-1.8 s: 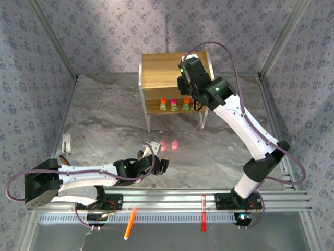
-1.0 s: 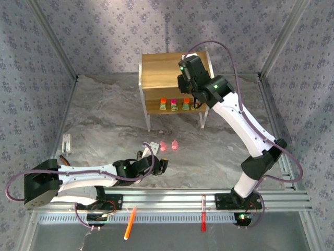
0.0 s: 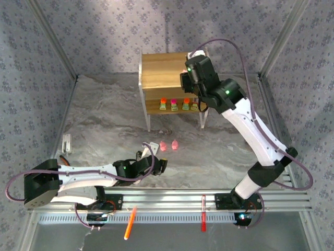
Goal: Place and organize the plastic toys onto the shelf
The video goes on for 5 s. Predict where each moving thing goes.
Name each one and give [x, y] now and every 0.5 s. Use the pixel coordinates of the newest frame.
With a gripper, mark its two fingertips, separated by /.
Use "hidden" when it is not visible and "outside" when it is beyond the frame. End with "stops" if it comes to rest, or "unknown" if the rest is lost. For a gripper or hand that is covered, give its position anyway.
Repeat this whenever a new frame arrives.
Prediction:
robot's left gripper: [149, 154]/[164, 159] [146, 152]/[161, 157] [143, 150]/[159, 154] [141, 149]/[156, 152] [140, 150]/[155, 153] stops
robot's right gripper: [186, 77]/[196, 75] [186, 94]/[195, 92] [186, 114]/[195, 112] [184, 128]/[192, 126] [180, 137]/[188, 135] [176, 141]/[184, 139] [173, 144]/[182, 142] [171, 146]/[180, 145] stops

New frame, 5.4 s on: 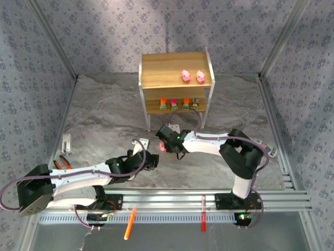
robot's left gripper: [140, 152]/[155, 155] [140, 152]/[155, 155] [140, 152]/[155, 155] [140, 152]/[155, 155] [141, 153]/[157, 156] [141, 153]/[157, 156] [142, 153]/[157, 156] [146, 153]/[161, 158] stops
robot's right gripper: [170, 145]/[177, 144] [171, 145]/[177, 144] [172, 145]/[177, 144] [174, 140]/[179, 140] [178, 130]/[184, 129] [180, 115]/[186, 113] [175, 93]/[182, 92] [170, 81]/[177, 80] [173, 81]/[180, 79] [172, 80]/[179, 79] [172, 78]/[179, 77]

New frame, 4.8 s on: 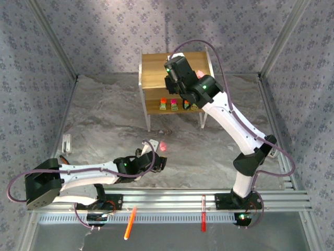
robot's left gripper: [148, 152]/[163, 157] [147, 151]/[163, 156] [147, 151]/[163, 156] [146, 151]/[162, 155] [151, 148]/[167, 152] [154, 149]/[169, 150] [155, 147]/[170, 146] [156, 148]/[169, 147] [156, 148]/[167, 146] [158, 146]/[168, 145] [159, 147]/[167, 146]
robot's right gripper: [172, 79]/[179, 78] [171, 77]/[178, 76] [170, 77]/[179, 75] [174, 76]/[184, 73] [190, 91]/[201, 88] [198, 118]/[207, 116] [200, 137]/[208, 135] [202, 138]/[210, 136] stops

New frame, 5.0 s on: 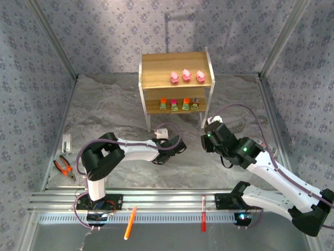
robot's left gripper: [159, 147]/[167, 146] [161, 147]/[166, 146] [162, 147]/[166, 147] [160, 143]/[165, 143] [155, 137]/[160, 138] [155, 115]/[161, 115] [153, 88]/[158, 88] [157, 78]/[162, 78] stops
robot's right gripper: [205, 138]/[212, 137] [205, 138]/[212, 137] [205, 139]/[211, 137] [202, 141]/[209, 139] stops

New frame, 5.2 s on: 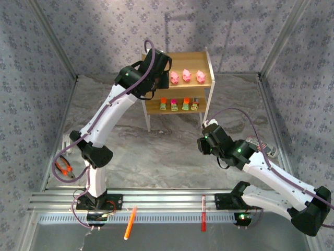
robot's left gripper: [156, 78]/[164, 78] [155, 78]/[164, 78] [154, 76]/[165, 76] [141, 77]/[158, 78] [115, 97]/[139, 98] [101, 113]/[124, 112] [103, 122]/[124, 122] [104, 127]/[124, 129] [104, 127]/[124, 129] [93, 124]/[113, 124] [92, 124]/[110, 122]
robot's right gripper: [201, 141]/[207, 140] [201, 141]/[207, 140] [200, 141]/[207, 140] [199, 142]/[209, 140] [202, 136]/[219, 134] [210, 131]/[229, 131] [216, 127]/[236, 129] [215, 129]/[235, 130] [216, 126]/[236, 127] [220, 118]/[240, 120] [223, 116]/[242, 118]

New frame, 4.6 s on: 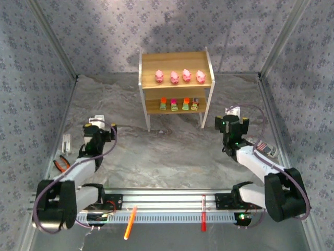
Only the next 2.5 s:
robot's left gripper: [93, 125]/[112, 125] [94, 124]/[111, 122] [98, 121]/[114, 120] stops

